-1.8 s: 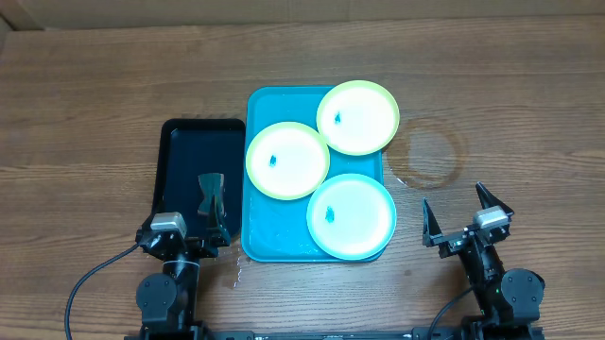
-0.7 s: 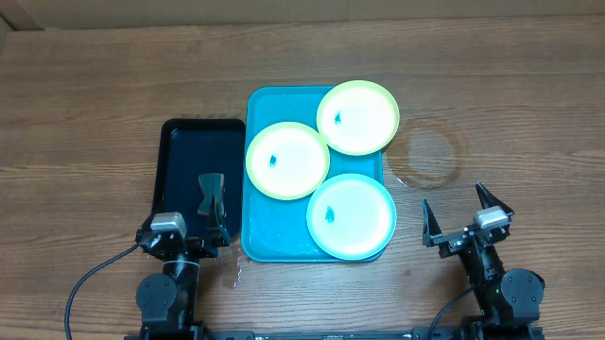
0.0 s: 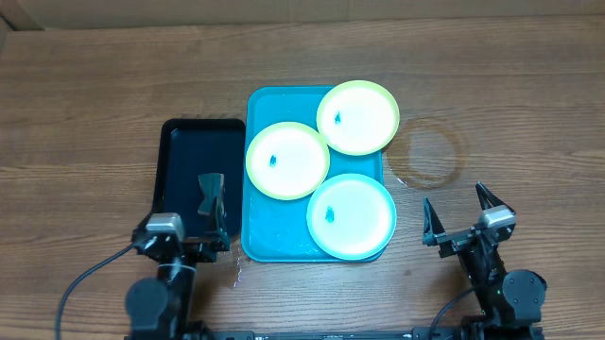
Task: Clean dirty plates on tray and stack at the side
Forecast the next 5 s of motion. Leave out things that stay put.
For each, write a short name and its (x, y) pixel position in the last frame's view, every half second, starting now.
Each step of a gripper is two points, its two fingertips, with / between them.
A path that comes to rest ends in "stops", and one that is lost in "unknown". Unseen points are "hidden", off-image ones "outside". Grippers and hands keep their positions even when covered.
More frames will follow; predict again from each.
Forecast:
robot's left gripper: (162, 201)/(213, 198) (146, 175)/(207, 180) (156, 147)/(216, 152) (196, 169)/(215, 167) (212, 179)/(212, 179) (212, 185)/(212, 185) (212, 185)/(212, 185) (211, 184)/(211, 184) stops
robot's right gripper: (426, 198)/(475, 184) (442, 182)/(497, 168) (424, 148)/(471, 138) (389, 144)/(408, 144) (368, 158)/(374, 159) (337, 164)/(352, 165) (332, 161)/(351, 164) (330, 159)/(349, 162) (324, 155)/(343, 159) (323, 163)/(336, 166) (325, 159)/(337, 163)

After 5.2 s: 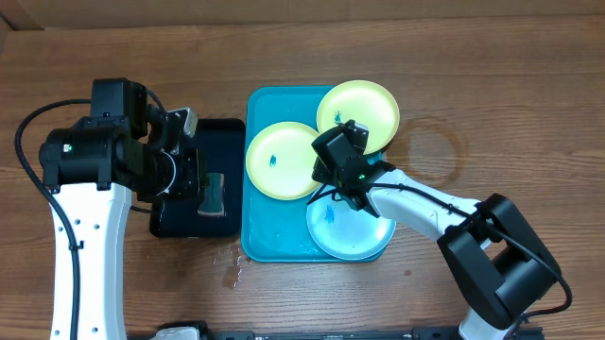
robot's left gripper: (207, 181)/(208, 181) (207, 181)/(208, 181) (205, 181)/(206, 181) (205, 182)/(208, 182) (201, 183)/(213, 181) (192, 181)/(209, 178) (190, 186)/(207, 182) (184, 182)/(202, 177) (182, 186)/(200, 180) (190, 196)/(208, 190) (192, 198)/(209, 192)

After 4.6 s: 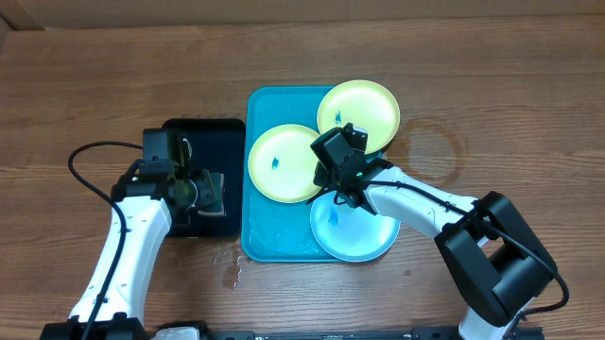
dark green sponge: (212, 195) (212, 195) (212, 195) (212, 195) (212, 195) (212, 195) (212, 195) (212, 195) (208, 180) (202, 166) (196, 154)
robot's left gripper: (191, 198)/(209, 192) (192, 199)/(209, 192) (191, 199)/(210, 192) (188, 198)/(210, 191) (187, 198)/(207, 191) (192, 200)/(215, 193) (196, 199)/(217, 193) (198, 197)/(216, 193) (210, 196)/(212, 195) (200, 153)/(200, 153) (195, 154)/(196, 154)

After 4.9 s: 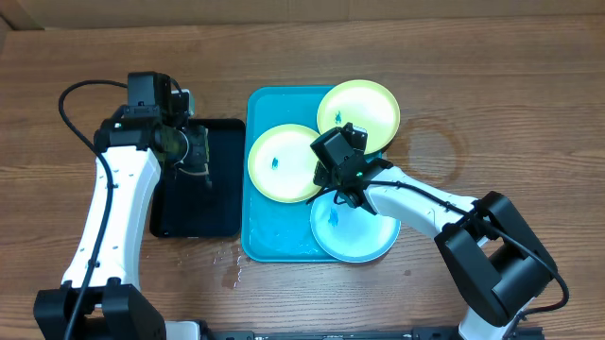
dark green sponge: (196, 153) (199, 159) (202, 161) (208, 173) (214, 179) (216, 181) (215, 179) (211, 171) (213, 173) (215, 181) (212, 156)
robot's left gripper: (194, 152)/(195, 152) (199, 158)/(199, 158) (201, 159)/(201, 159) (206, 171)/(207, 171) (210, 180)/(219, 179) (213, 182)/(217, 181) (215, 181)/(215, 181) (209, 171)/(209, 171) (213, 178)/(213, 178) (216, 189)/(216, 189) (203, 149)/(203, 149)

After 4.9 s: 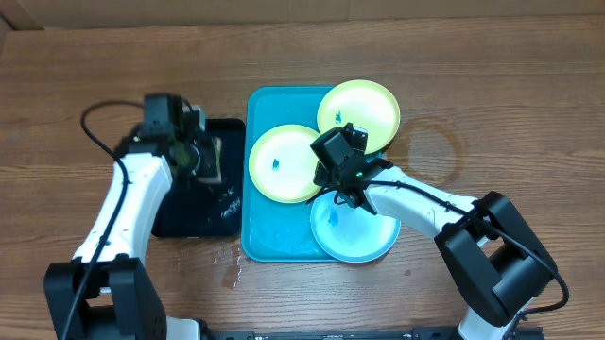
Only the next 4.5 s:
dark green sponge: (210, 161) (220, 140) (269, 139) (276, 144) (278, 139) (280, 142) (285, 148) (281, 143) (276, 143) (275, 155)
robot's left gripper: (206, 159)/(207, 159) (222, 141)/(222, 141) (269, 139)/(269, 139) (275, 144)/(275, 144) (277, 141)/(277, 141) (279, 141)/(280, 141) (283, 150)/(283, 150) (282, 146)/(282, 146) (277, 140)/(277, 140) (275, 157)/(275, 157)

